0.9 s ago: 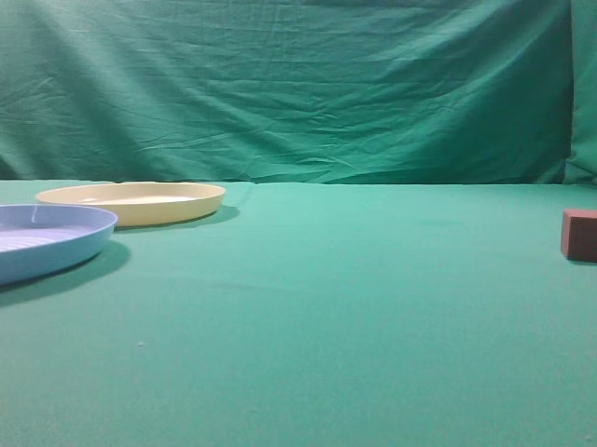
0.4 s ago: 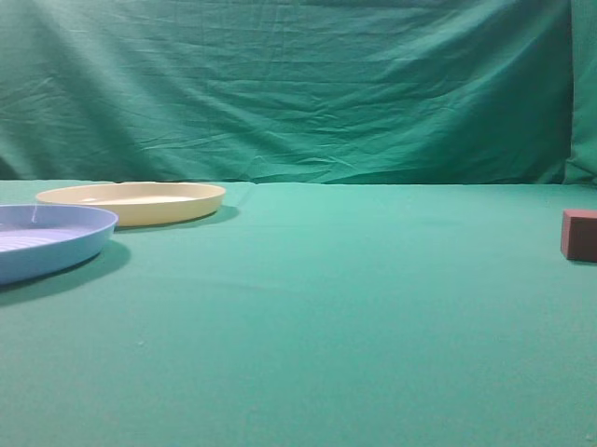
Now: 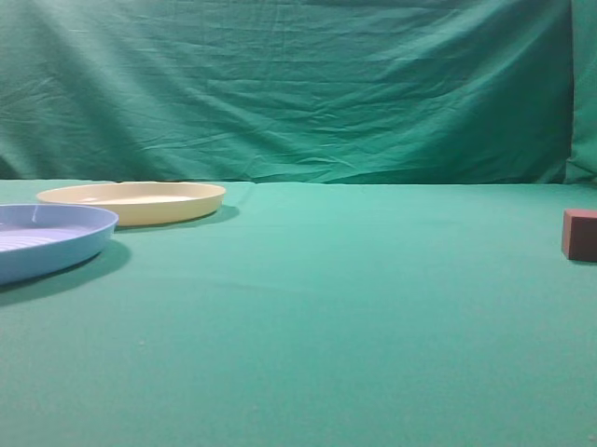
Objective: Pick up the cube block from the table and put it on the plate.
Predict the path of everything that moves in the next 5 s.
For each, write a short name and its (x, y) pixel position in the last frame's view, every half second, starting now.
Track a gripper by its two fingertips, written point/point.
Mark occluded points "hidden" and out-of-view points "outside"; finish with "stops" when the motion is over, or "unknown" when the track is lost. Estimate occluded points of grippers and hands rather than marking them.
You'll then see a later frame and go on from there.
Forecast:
red-brown cube block: (587, 235) (587, 235) (587, 235) (587, 235) (552, 200) (465, 114) (232, 108) (139, 177) (127, 193) stops
robot's right gripper: outside outside outside outside (570, 235)/outside (481, 128)/(511, 132) (198, 93)/(225, 97) (112, 166)/(150, 163) (121, 93)/(150, 96) outside outside

